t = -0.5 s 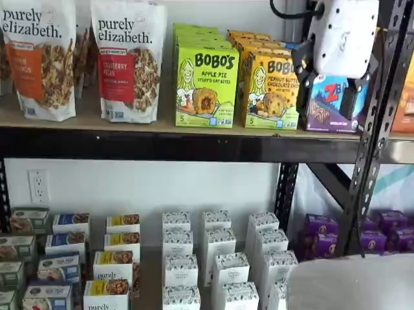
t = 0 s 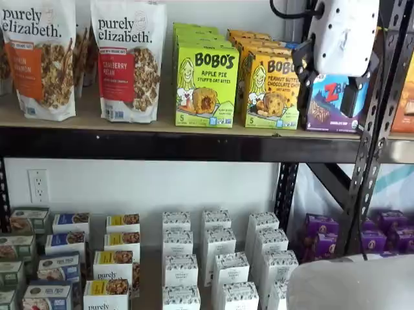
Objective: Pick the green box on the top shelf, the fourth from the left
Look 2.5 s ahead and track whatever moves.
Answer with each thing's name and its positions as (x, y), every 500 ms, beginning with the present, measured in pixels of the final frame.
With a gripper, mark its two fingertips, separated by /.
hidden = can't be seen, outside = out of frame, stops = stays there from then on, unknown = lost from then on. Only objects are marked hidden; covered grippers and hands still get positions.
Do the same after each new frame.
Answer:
robot gripper: (301, 112)/(348, 118) (296, 108)/(341, 112) (281, 101)/(323, 105) (265, 96)/(306, 99) (250, 86)/(290, 89) (242, 79)/(281, 81)

